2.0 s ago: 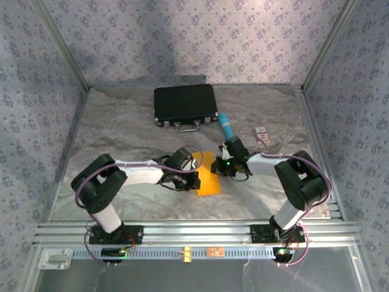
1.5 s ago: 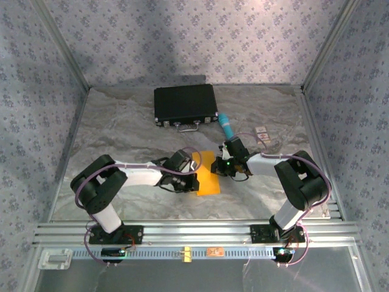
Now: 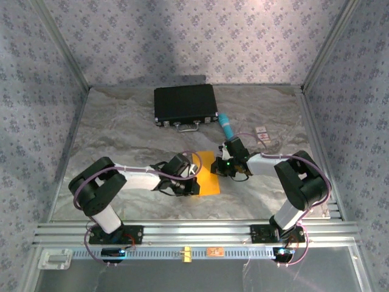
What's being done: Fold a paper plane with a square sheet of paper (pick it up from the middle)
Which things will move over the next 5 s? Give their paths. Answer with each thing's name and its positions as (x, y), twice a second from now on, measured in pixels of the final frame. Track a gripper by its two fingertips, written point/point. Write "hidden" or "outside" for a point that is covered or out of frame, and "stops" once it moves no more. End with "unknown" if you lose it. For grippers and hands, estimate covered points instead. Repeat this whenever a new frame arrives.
robot's left gripper: (199, 194)/(199, 194) (197, 196)/(198, 196) (193, 188)/(194, 188) (201, 168)/(202, 168) (200, 187)/(200, 187) (198, 188)/(198, 188) (200, 181)/(200, 181) (197, 183)/(197, 183) (198, 175)/(198, 175) (197, 178)/(197, 178) (200, 160)/(200, 160)

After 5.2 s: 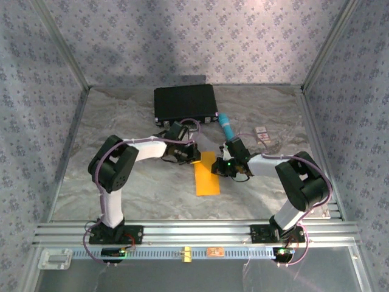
robot's left gripper: (200, 160)/(201, 160) (198, 163)/(198, 163) (196, 155)/(196, 155) (194, 157)/(194, 157) (196, 154)/(196, 153) (202, 154)/(203, 153) (198, 159)/(198, 159) (198, 160)/(198, 160) (198, 160)/(198, 160) (199, 160)/(199, 160) (199, 160)/(202, 159)
robot's right gripper: (212, 172)/(212, 172) (212, 172)/(212, 172) (212, 172)/(213, 172) (212, 172)/(213, 172) (214, 171)/(214, 171) (222, 172)/(227, 174) (224, 181)/(229, 183) (220, 185)/(227, 188) (216, 182)/(221, 185) (214, 179)/(218, 182) (215, 177)/(216, 177)

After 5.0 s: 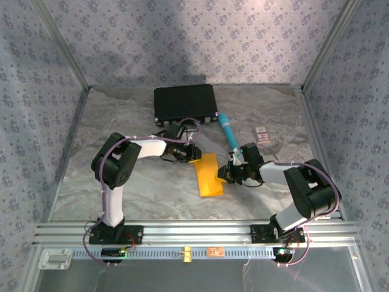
orange paper sheet: (208, 175) (206, 167) stops
robot's left gripper: (199, 160)/(202, 159) (185, 151)/(198, 149) (182, 159)/(193, 159) (200, 175)/(212, 185) (204, 175)/(215, 189) (207, 179)/(212, 185) (209, 181)/(209, 182) (209, 182)/(209, 182) (208, 180)/(209, 180) (207, 180)/(210, 182) (210, 178)/(211, 178)
robot's right gripper: (215, 177)/(216, 177) (212, 171)/(212, 171) (207, 164)/(209, 165) (210, 166)/(211, 167) (209, 166)/(211, 168) (210, 165)/(212, 167) (214, 163)/(216, 165) (224, 167)/(226, 168) (216, 177)/(217, 177) (215, 175)/(215, 175) (214, 174)/(215, 175)

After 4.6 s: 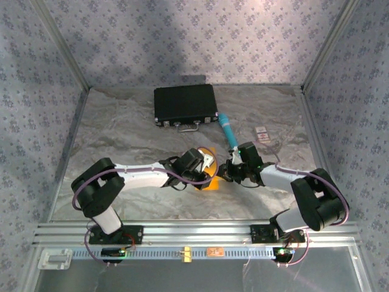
robot's left gripper: (207, 180)/(210, 181) (210, 178)/(211, 178) (208, 175)/(208, 175) (207, 176)/(207, 176) (209, 175)/(209, 175) (209, 175)/(209, 175) (204, 174)/(205, 174) (201, 173)/(201, 173) stops

